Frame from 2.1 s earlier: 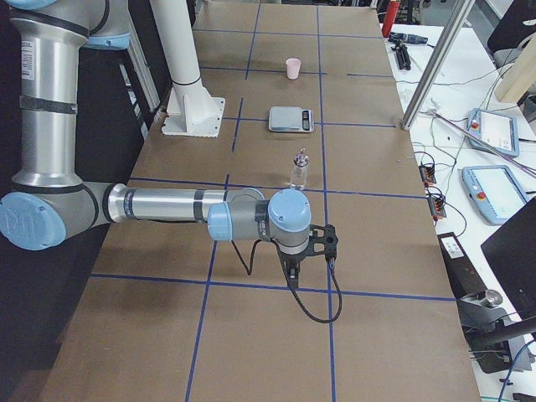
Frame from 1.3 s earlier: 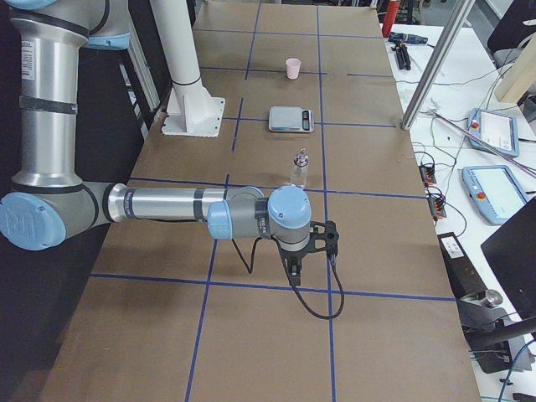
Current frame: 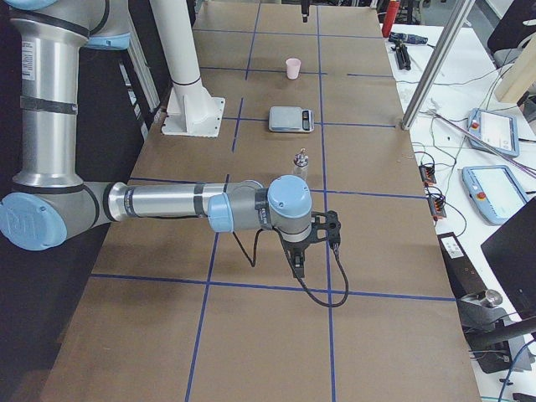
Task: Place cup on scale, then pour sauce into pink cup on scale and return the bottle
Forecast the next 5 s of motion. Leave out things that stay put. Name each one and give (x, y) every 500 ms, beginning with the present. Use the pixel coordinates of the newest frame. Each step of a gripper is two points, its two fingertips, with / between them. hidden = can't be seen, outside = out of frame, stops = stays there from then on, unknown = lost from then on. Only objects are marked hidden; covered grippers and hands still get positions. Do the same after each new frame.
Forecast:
robot's left gripper: (308, 17)/(306, 23) (305, 38)/(305, 46) (299, 48)/(300, 56) (295, 53)/(296, 62) (293, 56)/(294, 65) (293, 59)/(293, 66) (291, 63)/(292, 66) (289, 60)/(289, 60) (291, 53)/(291, 53) (291, 57)/(291, 57) (289, 76)/(289, 76)
robot's right gripper: (298, 240)/(300, 270) (299, 238)/(301, 268) (298, 238)/(301, 268) (299, 237)/(301, 267) (299, 236)/(301, 267) (299, 236)/(301, 266) (298, 236)/(300, 266) (298, 236)/(300, 266) (300, 219)/(305, 248) (297, 193)/(302, 222) (289, 151)/(289, 177)

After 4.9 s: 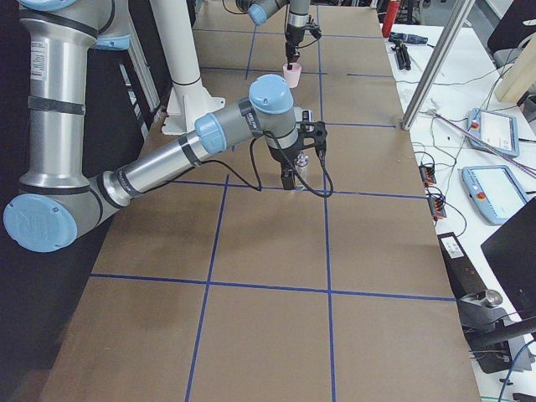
pink cup: (292, 75) (290, 87) (289, 98) (288, 103) stops
robot's left gripper: (289, 71)/(290, 71) (286, 90)/(286, 90) (283, 98)/(283, 98) (284, 101)/(285, 102) (285, 102)/(285, 102) (285, 102)/(285, 102) (286, 102)/(286, 102) (286, 102)/(286, 102) (285, 101)/(287, 103) (285, 94)/(291, 104) (286, 91)/(291, 101)
robot's right gripper: (292, 159)/(292, 186) (282, 131)/(280, 156) (279, 117)/(277, 141) (278, 114)/(275, 138) (273, 113)/(269, 136) (269, 117)/(265, 137) (265, 121)/(261, 142) (264, 123)/(261, 144) (265, 124)/(262, 144) (264, 125)/(261, 145) (263, 129)/(260, 149)

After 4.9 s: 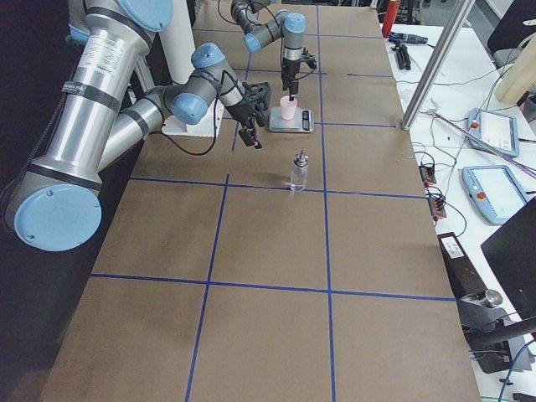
robot's left gripper: (286, 92)/(291, 102) (287, 85)/(292, 95) (291, 74)/(295, 84) (295, 61)/(297, 71) (301, 47)/(301, 57) (306, 39)/(305, 49) (311, 30)/(309, 40) stops
robot's right gripper: (263, 128)/(260, 148) (261, 138)/(259, 156) (264, 150)/(263, 169) (271, 163)/(271, 181) (278, 165)/(279, 182) (280, 165)/(281, 181) (289, 167)/(290, 183) (295, 168)/(296, 183) (298, 170)/(299, 186) (302, 168)/(303, 183) (306, 168)/(307, 183)

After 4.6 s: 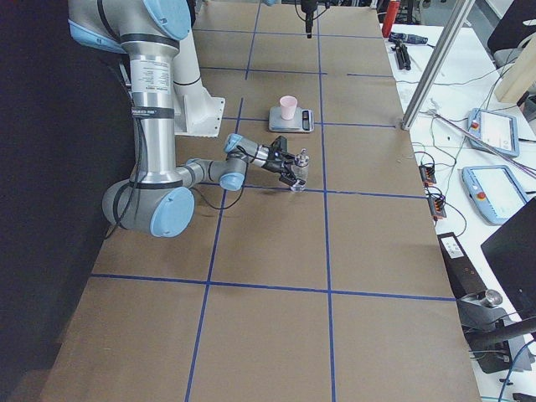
clear glass sauce bottle with metal spout: (299, 172) (307, 164) (314, 156) (320, 143) (322, 125) (317, 111) (311, 107) (304, 109) (300, 111) stops
robot's left gripper: (311, 27)/(310, 39) (311, 27)/(310, 39) (311, 24)/(310, 35) (314, 15)/(311, 26) (320, 1)/(315, 13) outside outside outside/(312, 0) stops
robot's right gripper: (303, 168)/(304, 183) (307, 168)/(308, 183) (317, 160)/(321, 171) (326, 142)/(332, 150) (327, 128)/(334, 132) (321, 116)/(328, 116) (317, 113)/(323, 111) (310, 114)/(315, 111) (304, 122)/(308, 117) (305, 121)/(307, 113) (306, 120)/(308, 109)

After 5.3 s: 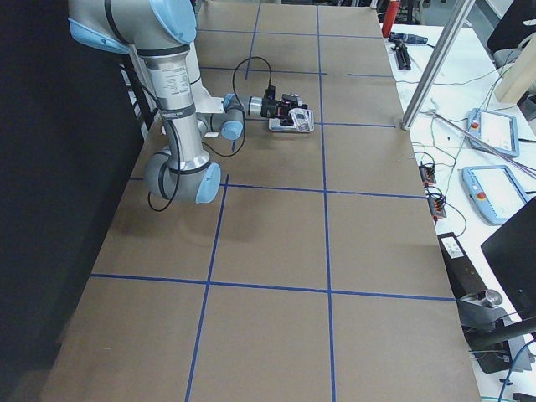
clear glass sauce bottle with metal spout: (298, 115) (298, 114) (299, 113) (299, 111) (298, 107) (297, 106) (297, 107) (297, 109) (296, 109) (297, 109) (301, 126)
robot's right gripper: (306, 120)/(308, 108) (306, 119)/(308, 107) (307, 118)/(308, 104) (307, 117)/(307, 103) (306, 115)/(307, 100) (306, 111)/(306, 96) (305, 113)/(306, 100) (305, 114)/(306, 105) (304, 112)/(306, 107) (304, 111)/(306, 111) (308, 122)/(310, 124)

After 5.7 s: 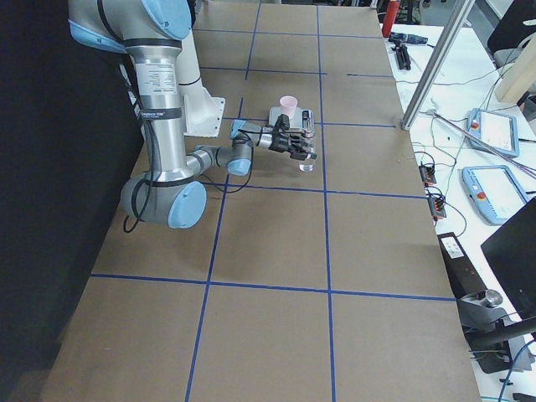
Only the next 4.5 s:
clear glass sauce bottle with metal spout: (307, 149) (308, 157) (308, 165) (309, 173) stops
robot's right gripper: (314, 148)/(316, 156) (317, 159)/(318, 169) (316, 165)/(317, 176) (316, 171)/(316, 183) (315, 174)/(315, 185) (315, 171)/(315, 184) (311, 170)/(311, 186) (302, 167)/(302, 184) (288, 160)/(286, 175) (268, 147)/(266, 157)

